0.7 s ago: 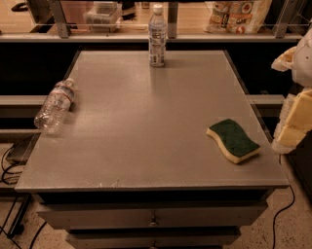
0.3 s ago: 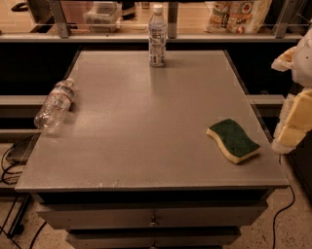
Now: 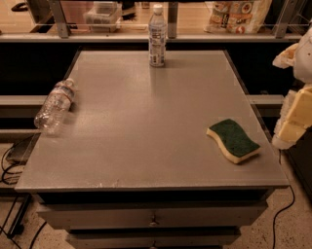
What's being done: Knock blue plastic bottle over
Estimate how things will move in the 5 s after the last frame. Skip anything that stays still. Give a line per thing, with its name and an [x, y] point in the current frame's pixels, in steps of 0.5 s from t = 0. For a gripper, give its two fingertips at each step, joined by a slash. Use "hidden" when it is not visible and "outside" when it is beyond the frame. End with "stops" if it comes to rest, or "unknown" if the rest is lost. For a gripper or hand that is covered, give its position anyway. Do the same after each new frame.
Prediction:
robot gripper: [281, 145]/[275, 141] [261, 121]/[258, 115] [241, 109]/[239, 103] [222, 103]/[220, 97] [202, 96]/[201, 92] [190, 87]/[190, 82] [182, 84]/[183, 79] [171, 78]/[172, 73] [162, 70]/[163, 65] [156, 61]/[158, 56] [150, 54]/[153, 44]

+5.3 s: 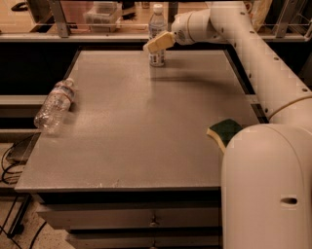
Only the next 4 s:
clear plastic bottle with blue-white label: [157, 36] [151, 37] [146, 38] [143, 38] [145, 39] [152, 56] [158, 71] [162, 80] [161, 84]
robot gripper: [146, 49]/[150, 36] [140, 45]/[144, 35] [135, 41]/[139, 34] [133, 45]/[136, 36] [137, 50]/[140, 40] [145, 66]/[147, 56] [150, 82]/[153, 71] [151, 95]/[155, 79] [149, 106]/[154, 80]

